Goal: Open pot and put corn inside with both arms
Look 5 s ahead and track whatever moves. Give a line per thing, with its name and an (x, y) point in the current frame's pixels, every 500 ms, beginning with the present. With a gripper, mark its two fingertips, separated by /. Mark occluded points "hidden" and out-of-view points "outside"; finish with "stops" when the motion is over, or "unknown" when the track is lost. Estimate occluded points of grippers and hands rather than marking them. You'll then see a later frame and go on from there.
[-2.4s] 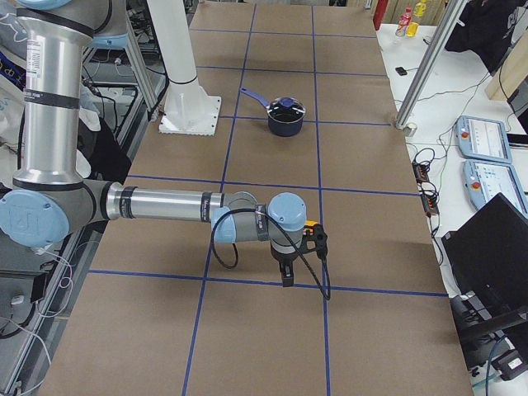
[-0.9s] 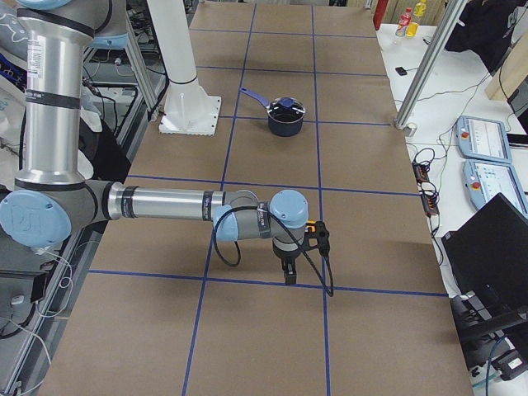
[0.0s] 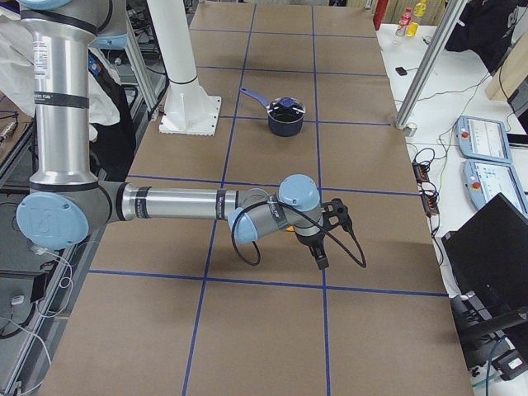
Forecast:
robot's left gripper: outside outside (319, 3)/(313, 8) (320, 31)/(316, 37) (309, 64)/(306, 72) (299, 87)/(302, 97) (294, 89)/(297, 101) (286, 95)/(289, 107) stops
robot's right gripper: (311, 236)/(322, 262) (327, 208)/(340, 231) (332, 176)/(343, 196) (331, 159)/(338, 177) stops

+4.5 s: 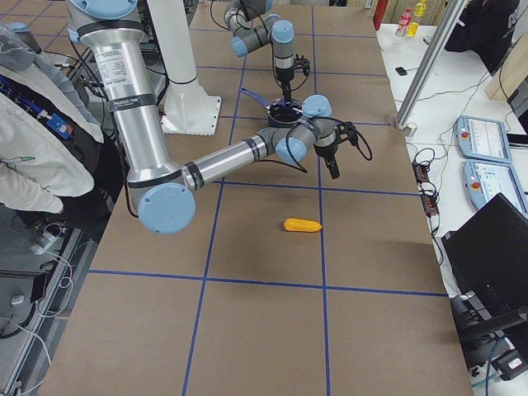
glass lid with blue knob: (286, 108) (286, 108) (286, 108) (286, 108) (285, 107) (283, 92) (284, 75) (284, 61) stops
robot's left gripper: (285, 94)/(287, 105) (285, 93)/(287, 104) (282, 96)/(284, 107) (283, 99)/(283, 107) (283, 98)/(283, 106) (280, 84)/(279, 91) (282, 59)/(278, 66) (283, 51)/(278, 57) (284, 43)/(278, 49) (285, 48)/(279, 53) (287, 48)/(279, 55)

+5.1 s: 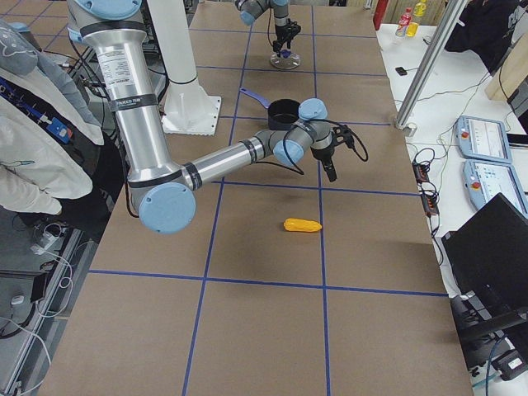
yellow corn cob: (302, 225) (302, 225) (302, 225) (302, 225) (302, 225) (302, 225) (306, 208) (312, 179) (318, 150) (309, 138) (298, 129)
robot's left gripper: (288, 47)/(279, 55) (295, 34)/(287, 41) (306, 1)/(299, 8) outside outside stops
robot's right gripper: (325, 163)/(332, 180) (326, 166)/(335, 183) (328, 188)/(336, 209) (317, 218)/(323, 240) (312, 213)/(316, 234) (305, 212)/(308, 232) (302, 216)/(304, 229) (311, 198)/(313, 206) (319, 138)/(321, 145) (303, 108)/(304, 114) (289, 103)/(289, 108)

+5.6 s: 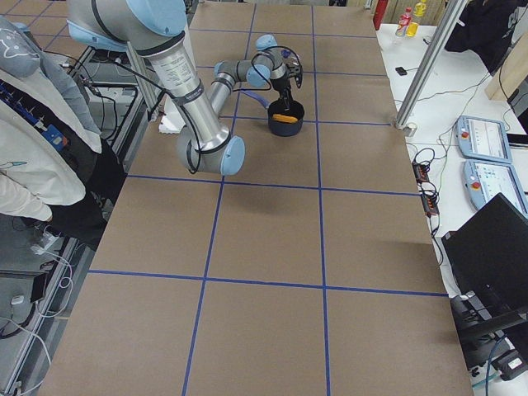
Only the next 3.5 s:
robot's right gripper: (291, 102)/(289, 112) (303, 103)/(303, 117) (328, 131)/(334, 147) (329, 183)/(340, 204) (294, 241)/(300, 268) (282, 255)/(287, 284) (282, 258)/(286, 287) (281, 261)/(284, 290)

